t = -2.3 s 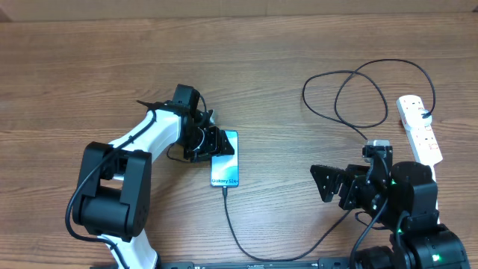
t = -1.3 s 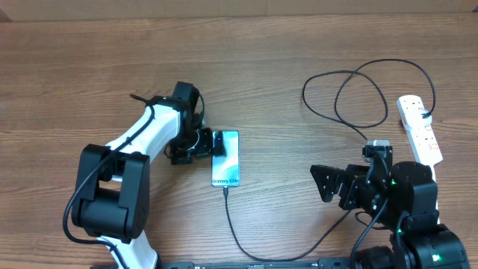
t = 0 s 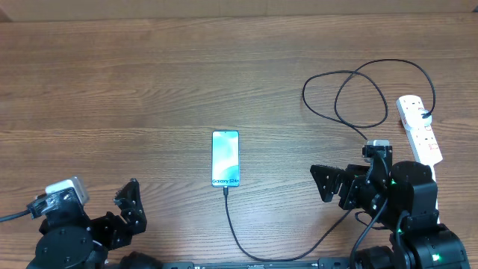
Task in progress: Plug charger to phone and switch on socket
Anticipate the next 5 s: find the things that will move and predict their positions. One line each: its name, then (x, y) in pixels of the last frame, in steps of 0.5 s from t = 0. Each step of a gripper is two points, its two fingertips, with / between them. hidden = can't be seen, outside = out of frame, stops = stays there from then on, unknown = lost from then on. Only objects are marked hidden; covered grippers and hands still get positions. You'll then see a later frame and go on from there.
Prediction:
robot's left gripper: (84, 199)/(132, 184) (84, 213)/(132, 197) (75, 219)/(122, 196) (56, 253)/(100, 230) outside/(93, 259) outside/(95, 266) outside/(93, 264) outside/(88, 263) stops

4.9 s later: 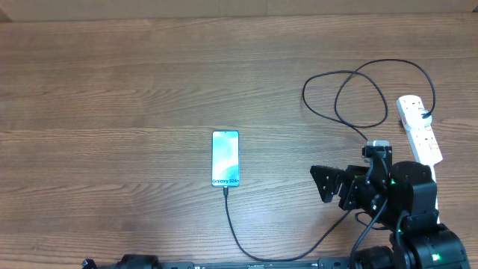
robot's left gripper: outside/(87, 263) outside/(87, 262) (37, 242)/(66, 220) (81, 182)/(109, 162) (112, 175)/(138, 155) (114, 177)/(145, 159) (113, 173)/(152, 162) stops
robot's right gripper: (314, 170)/(347, 168) (314, 171)/(347, 169) (314, 171)/(347, 169) (314, 170)/(347, 168) (314, 170)/(347, 168) (314, 170)/(347, 168) (314, 170)/(347, 168) (319, 163)/(334, 160) (344, 152)/(344, 152) (410, 134)/(410, 134) (447, 140)/(447, 140)

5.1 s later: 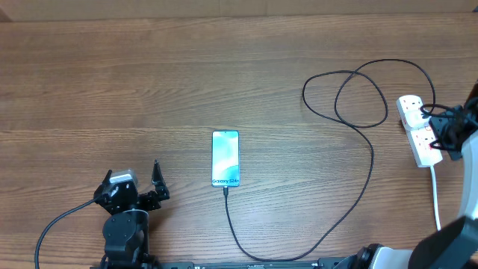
robot's right gripper: (445, 136)/(445, 136) (443, 124)/(443, 124) (435, 127)/(435, 127) (436, 126)/(436, 126) (433, 128)/(433, 128) (432, 128)/(432, 128) (431, 128)/(431, 128) (430, 130)/(430, 130) (428, 130)/(428, 130) (421, 147)/(421, 147) (414, 121)/(414, 121)

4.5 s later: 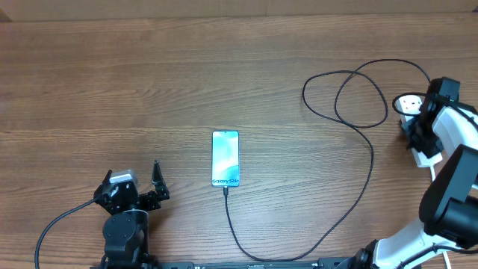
robot's right gripper: (421, 147)/(421, 147) (414, 121)/(414, 121) (389, 125)/(389, 125) (381, 171)/(414, 180) (368, 187)/(410, 198) (351, 141)/(393, 138) (342, 146)/(384, 135) (342, 147)/(381, 143) (341, 150)/(379, 149) stops

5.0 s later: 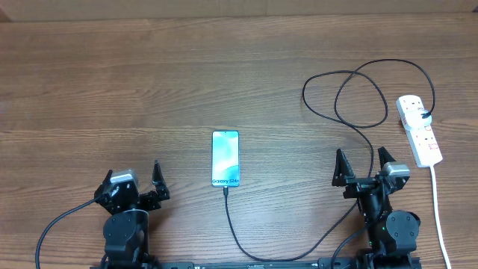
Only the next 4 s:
robot's left gripper: (114, 171)/(153, 163) (128, 157)/(169, 159) (123, 157)/(164, 158) stops

